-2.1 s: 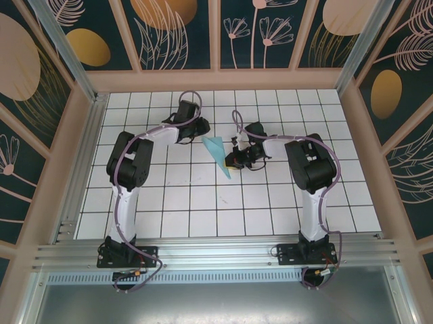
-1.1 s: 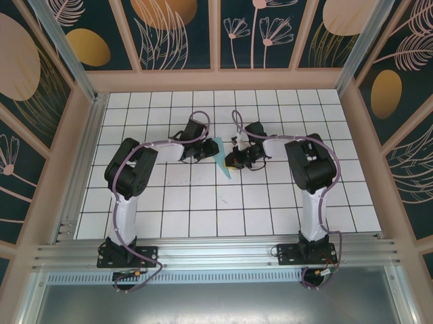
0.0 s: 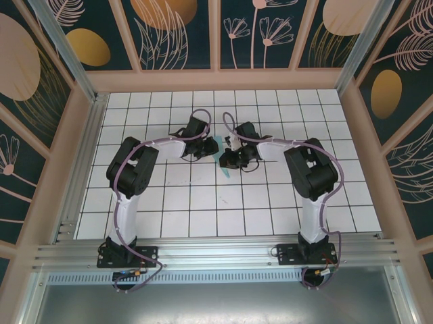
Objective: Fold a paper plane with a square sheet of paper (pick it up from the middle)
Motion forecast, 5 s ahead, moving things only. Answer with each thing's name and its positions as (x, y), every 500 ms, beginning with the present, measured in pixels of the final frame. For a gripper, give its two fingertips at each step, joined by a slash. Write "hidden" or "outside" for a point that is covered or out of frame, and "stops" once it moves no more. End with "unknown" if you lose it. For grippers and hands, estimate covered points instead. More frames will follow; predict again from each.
robot's left gripper: (213, 151)/(216, 150) (213, 151)/(216, 150) (214, 151)/(216, 150) (214, 151)/(216, 150) (211, 149)/(214, 148) (199, 131)/(202, 130) (197, 130)/(201, 128) (210, 146)/(220, 143) (217, 151)/(224, 149) (214, 151)/(217, 151) (214, 151)/(215, 151)
robot's right gripper: (220, 166)/(221, 166) (221, 171)/(222, 171) (230, 184)/(231, 184) (224, 170)/(225, 170) (224, 172)/(225, 172) (225, 172)/(225, 172) (221, 162)/(228, 164) (237, 145)/(249, 150) (247, 150)/(262, 158) stops

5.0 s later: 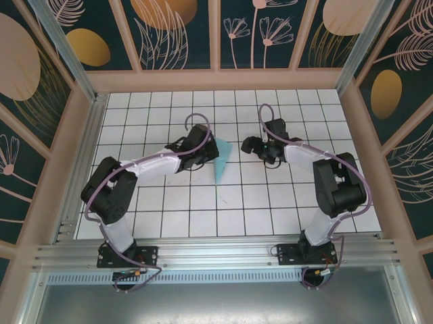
light blue paper plane: (221, 157) (216, 160) (212, 163) (208, 165) (210, 163) (221, 155) (231, 147) (239, 142) (244, 143) stops
robot's left gripper: (214, 151)/(215, 151) (206, 157)/(206, 157) (200, 160)/(201, 160) (197, 164)/(197, 164) (196, 164)/(196, 164) (196, 165)/(196, 164) (184, 163)/(191, 157) (174, 160)/(184, 153) stops
robot's right gripper: (245, 148)/(260, 155) (223, 155)/(238, 161) (212, 170)/(224, 174) (206, 169)/(215, 172) (204, 173)/(212, 174) (207, 173)/(212, 174) (216, 165)/(216, 165) (248, 141)/(249, 141) (247, 148)/(252, 148) (243, 150)/(255, 149) (243, 151)/(254, 151)

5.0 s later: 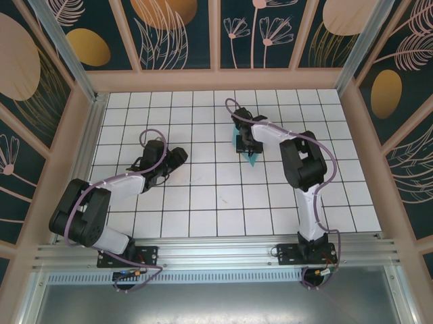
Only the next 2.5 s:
robot's left gripper: (174, 162)/(184, 154) (172, 161)/(182, 154) (140, 146)/(160, 133) (102, 166)/(126, 154) (109, 160)/(133, 153) (111, 153)/(135, 147)
robot's right gripper: (243, 151)/(254, 151) (241, 139)/(257, 142) (275, 108)/(298, 118) (309, 146)/(330, 158) (301, 144)/(323, 152) (297, 144)/(320, 150)

